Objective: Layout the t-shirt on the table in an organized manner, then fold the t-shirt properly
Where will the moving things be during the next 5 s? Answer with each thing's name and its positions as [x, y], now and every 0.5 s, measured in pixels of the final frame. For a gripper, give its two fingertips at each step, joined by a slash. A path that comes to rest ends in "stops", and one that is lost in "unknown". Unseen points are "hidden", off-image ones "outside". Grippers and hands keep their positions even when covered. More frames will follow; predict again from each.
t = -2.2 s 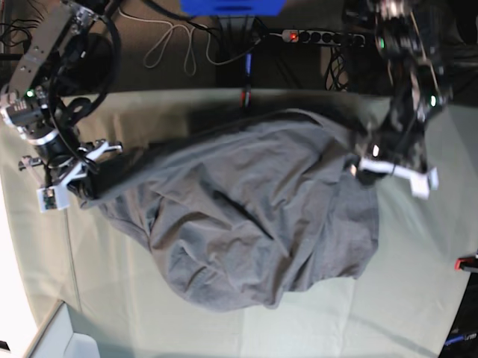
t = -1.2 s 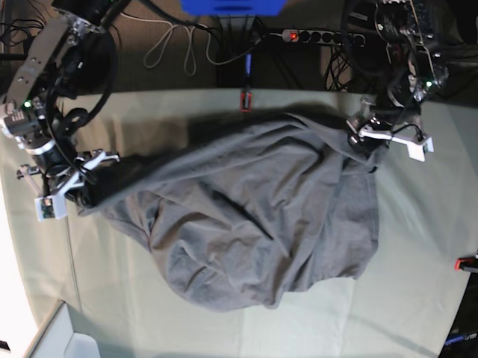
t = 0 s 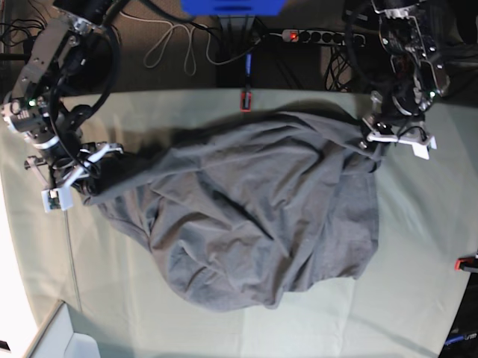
grey t-shirt: [248, 207] [249, 229] [249, 252] [250, 274] [206, 313] [174, 339] [200, 295] [226, 248] [230, 226] [234, 205] [236, 193]
robot's left gripper: [378, 130]/[370, 138] [388, 143]/[387, 143] [419, 203]/[418, 204] outside outside outside [380, 326]/[379, 327] [424, 176]/[423, 176] [413, 134]/[413, 135] [426, 142]/[426, 143] [421, 108]/[420, 108]
robot's right gripper: [96, 189]/[95, 189] [95, 189]/[94, 189] [79, 173]/[78, 174] [75, 320]/[73, 320] outside outside [80, 268]/[79, 268] [123, 149]/[122, 149] [108, 108]/[107, 109] [88, 84]/[87, 84] [109, 71]/[108, 71]

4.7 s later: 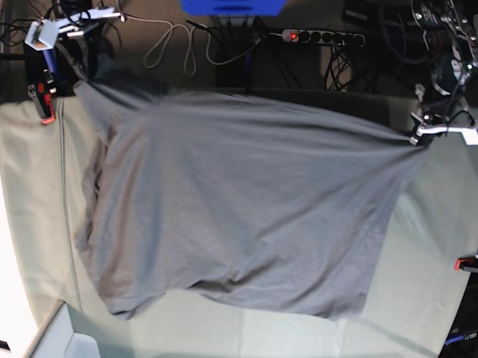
grey t-shirt: [235, 196] [237, 192] [240, 189] [245, 190] [242, 191] [240, 195] [239, 203] [237, 218] [237, 239] [233, 264] [229, 288]
robot's left gripper: [424, 139]/[424, 139] [418, 103]/[417, 104] [439, 123]/[438, 124] [446, 133]/[445, 134] [437, 132]/[436, 133] [429, 130]/[429, 131] [436, 166]/[436, 167] [437, 180]/[436, 181] [423, 309]/[422, 310] outside outside
robot's right gripper: [91, 75]/[90, 75] [119, 73]/[118, 73] [125, 79]/[124, 79] [125, 81]/[124, 81] [105, 85]/[104, 85] [103, 84]/[102, 84] [119, 104]/[118, 104] [109, 132]/[108, 133] [86, 269]/[84, 270] outside [66, 357]/[65, 357]

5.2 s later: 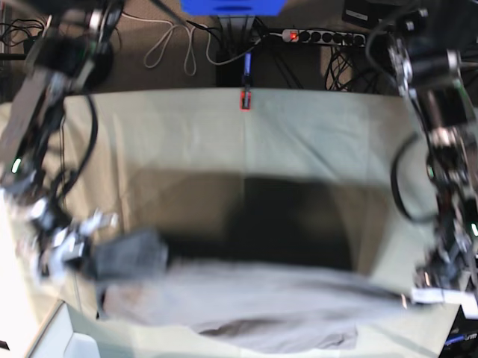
grey t-shirt: [228, 298] [228, 268] [228, 237] [228, 216] [232, 208] [232, 221] [232, 234] [232, 244] stops
robot's left gripper: [426, 310]/[426, 311] [410, 205]/[409, 205] [413, 182]/[412, 182] [419, 160]/[418, 160] [426, 145]/[425, 146] [427, 174]/[426, 175] [421, 206]/[421, 207] [400, 231]/[398, 232] [409, 219]/[394, 232] [403, 181]/[388, 195] [394, 194]/[379, 206]
robot's right gripper: [94, 284]/[93, 284] [85, 173]/[84, 173] [70, 142]/[69, 142] [78, 109]/[77, 109] [95, 95]/[94, 95] [90, 128]/[89, 128] [90, 189]/[89, 189] [103, 218]/[102, 218] [92, 211]/[73, 209] [87, 171]/[69, 169] [89, 177]/[70, 175]

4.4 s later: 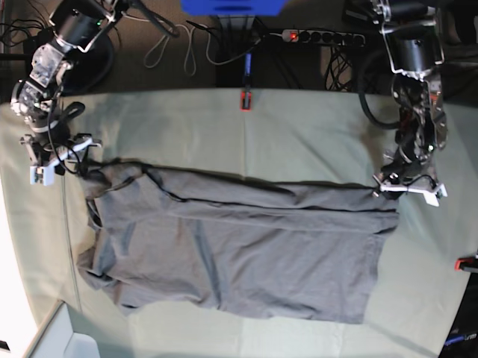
grey t-shirt: [232, 245] [232, 245] [231, 244] [229, 245] [226, 254] [226, 237] [230, 208] [232, 193] [233, 189] stops
robot's left gripper: [402, 178]/[388, 192] [396, 193]/[381, 207] [388, 198]/[387, 199] [405, 214]/[405, 214] [423, 245]/[423, 246] [418, 202]/[417, 203] [425, 156]/[424, 157] [423, 148]/[422, 149] [421, 135]/[421, 136] [425, 131]/[421, 135] [451, 117]/[441, 131]
robot's right gripper: [85, 173]/[67, 172] [88, 171]/[69, 170] [96, 174]/[82, 172] [59, 177]/[57, 177] [48, 230]/[46, 230] [53, 179]/[51, 180] [65, 123]/[63, 123] [73, 97]/[71, 97] [73, 91]/[71, 91] [85, 92]/[83, 92] [79, 86]/[57, 88]

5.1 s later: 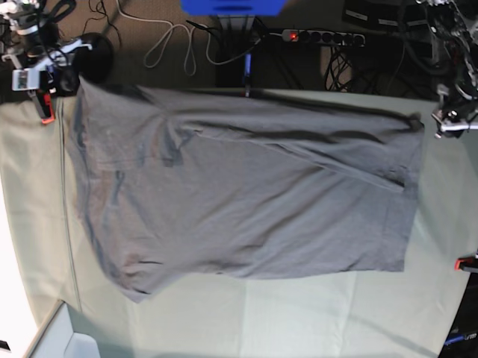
robot's left gripper: [457, 118]/[446, 132] [458, 130]/[448, 144] [459, 127]/[449, 141] [459, 129]/[449, 143] [460, 129]/[449, 143] [459, 129]/[448, 144] [460, 129]/[450, 144] [456, 161]/[447, 177] [405, 183]/[395, 198] [403, 178]/[392, 192] [398, 187]/[397, 188]
robot's right gripper: [72, 86]/[50, 88] [94, 155]/[72, 157] [111, 153]/[90, 155] [105, 153]/[99, 154] [99, 152]/[95, 152] [100, 155]/[98, 155] [93, 190]/[92, 190] [102, 207]/[100, 208] [106, 200]/[104, 201] stops

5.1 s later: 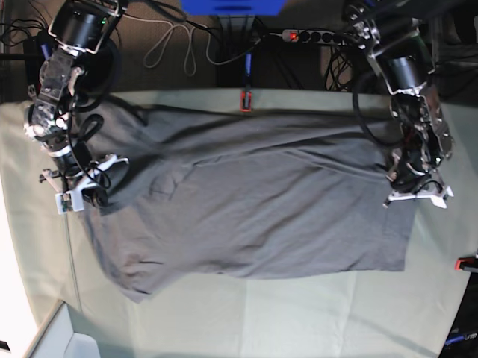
robot's left gripper: [399, 187]/[399, 188] [419, 200]/[418, 201] [419, 203]/[418, 204] [419, 203]/[418, 204] [420, 201]/[417, 206] [436, 191]/[415, 217] [426, 143]/[405, 166] [423, 141]/[410, 156] [417, 145]/[411, 151] [407, 147]/[406, 148] [421, 138]/[420, 140]
robot's right gripper: [105, 203]/[104, 203] [106, 223]/[104, 223] [114, 227]/[112, 228] [125, 251]/[124, 252] [126, 234]/[125, 234] [119, 234]/[94, 236] [111, 174]/[86, 178] [91, 153]/[68, 154] [93, 141]/[70, 142] [84, 141]/[82, 141] [73, 120]/[71, 121]

